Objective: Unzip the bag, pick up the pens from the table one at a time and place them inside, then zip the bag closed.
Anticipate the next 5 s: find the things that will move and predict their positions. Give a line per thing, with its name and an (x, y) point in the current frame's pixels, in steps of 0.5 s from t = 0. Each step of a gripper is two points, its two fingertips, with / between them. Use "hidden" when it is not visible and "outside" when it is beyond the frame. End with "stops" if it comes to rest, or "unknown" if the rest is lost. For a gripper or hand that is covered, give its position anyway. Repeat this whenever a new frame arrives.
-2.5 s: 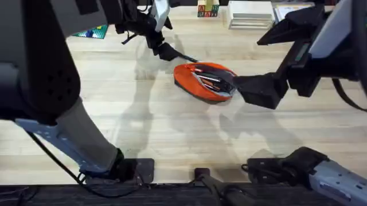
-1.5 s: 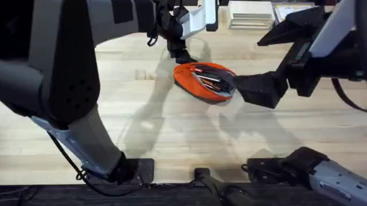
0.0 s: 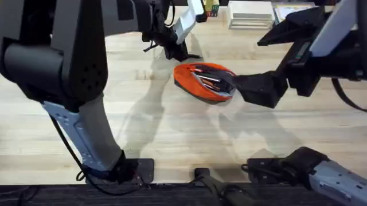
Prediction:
black pen: (186, 55) (182, 46) (183, 33) (195, 31) (222, 57) (235, 73) hidden hidden hidden hidden hidden
robot's left gripper: (189, 55)/(189, 55) (182, 46)/(182, 46) (182, 30)/(182, 30) (197, 31)/(197, 31) (227, 56)/(227, 56) (239, 72)/(239, 72) (234, 86)/(234, 86) (216, 82)/(216, 82) (211, 66)/(209, 91) (208, 69)/(206, 95) (207, 55)/(209, 85)
robot's right gripper: (232, 74)/(257, 42) (232, 73)/(257, 40) (233, 72)/(259, 38) (251, 71)/(283, 31) (275, 98)/(307, 56) (280, 106)/(312, 65) stops

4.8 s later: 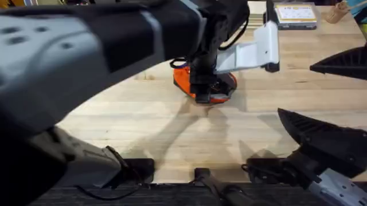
robot's left gripper: (205, 66)/(205, 93) (196, 34)/(203, 69) (163, 34)/(175, 68) (150, 40)/(159, 74) (153, 52)/(161, 81) (156, 53)/(164, 82) (156, 50)/(165, 80) (158, 55)/(166, 81) stops
robot's right gripper: (280, 106)/(312, 65) (280, 106)/(312, 65) (280, 106)/(312, 65) (280, 106)/(312, 65) (280, 105)/(312, 65) (280, 105)/(312, 66) (282, 92)/(316, 54) (237, 61)/(266, 45) (206, 63)/(233, 73) (196, 63)/(225, 76) (187, 64)/(215, 75)

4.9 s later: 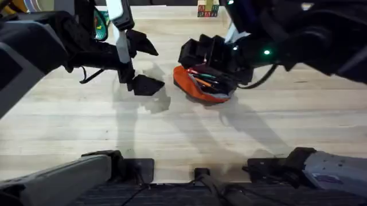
robot's left gripper: (158, 55)/(166, 81) (158, 55)/(166, 81) (158, 55)/(166, 81) (158, 55)/(166, 81) (158, 55)/(166, 81) (158, 55)/(166, 81) (158, 55)/(166, 81) (153, 53)/(161, 80) (147, 52)/(153, 80) (149, 56)/(153, 83) (149, 56)/(153, 83)
robot's right gripper: (189, 65)/(217, 76) (179, 63)/(206, 73) (175, 63)/(201, 72) (170, 60)/(195, 70) (161, 60)/(188, 67) (158, 58)/(186, 61) (173, 64)/(204, 62) (175, 75)/(210, 72) (172, 72)/(207, 78) (157, 67)/(192, 78) (153, 71)/(185, 82)

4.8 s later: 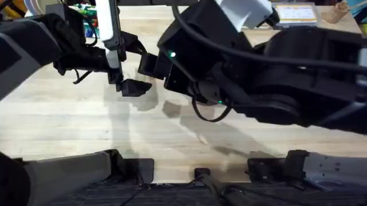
robot's left gripper: (149, 56)/(153, 83) (149, 56)/(153, 83) (149, 56)/(153, 83) (149, 56)/(153, 83) (149, 56)/(154, 83) (149, 56)/(154, 83) (149, 56)/(154, 83) (149, 56)/(154, 83) (150, 55)/(154, 82) (166, 59)/(168, 87) (174, 60)/(176, 86)
robot's right gripper: (155, 69)/(187, 81) (155, 71)/(185, 82) (158, 67)/(186, 79) (162, 65)/(186, 77) (166, 63)/(186, 74) (176, 64)/(184, 68) (180, 66)/(180, 66) (178, 68)/(178, 68) (177, 61)/(177, 61) stops

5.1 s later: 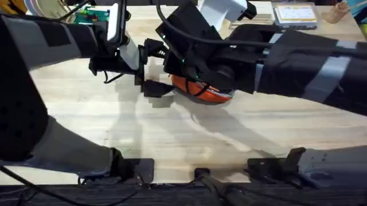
robot's left gripper: (174, 60)/(176, 85) (178, 65)/(178, 79) (180, 73)/(180, 73) (181, 74)/(181, 74) (181, 74)/(181, 74) (180, 74)/(180, 75) (180, 74)/(180, 75) (180, 63)/(181, 87) (176, 62)/(177, 88) (167, 54)/(168, 87) (165, 59)/(166, 92)
robot's right gripper: (175, 63)/(175, 63) (174, 62)/(174, 62) (175, 63)/(175, 63) (205, 63)/(205, 63) (239, 67)/(239, 67) (226, 58)/(254, 67) (224, 56)/(255, 66) (224, 56)/(255, 66) (224, 56)/(255, 66) (218, 63)/(249, 70) (212, 71)/(241, 76)

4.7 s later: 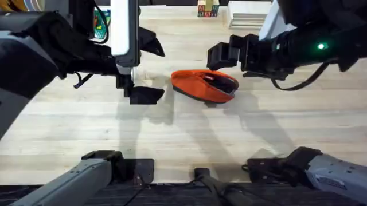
robot's left gripper: (165, 57)/(166, 90) (165, 59)/(166, 92) (165, 59)/(166, 92) (165, 59)/(166, 92) (164, 60)/(165, 92) (164, 60)/(165, 92) (164, 60)/(165, 92) (164, 60)/(165, 92) (164, 59)/(165, 92) (165, 58)/(167, 89) (163, 53)/(166, 81)
robot's right gripper: (215, 66)/(245, 72) (203, 68)/(231, 74) (195, 78)/(219, 84) (190, 74)/(211, 81) (184, 66)/(204, 74) (179, 63)/(199, 71) (179, 58)/(199, 64) (179, 57)/(200, 62) (194, 57)/(219, 60) (198, 44)/(227, 46) (194, 47)/(222, 46)

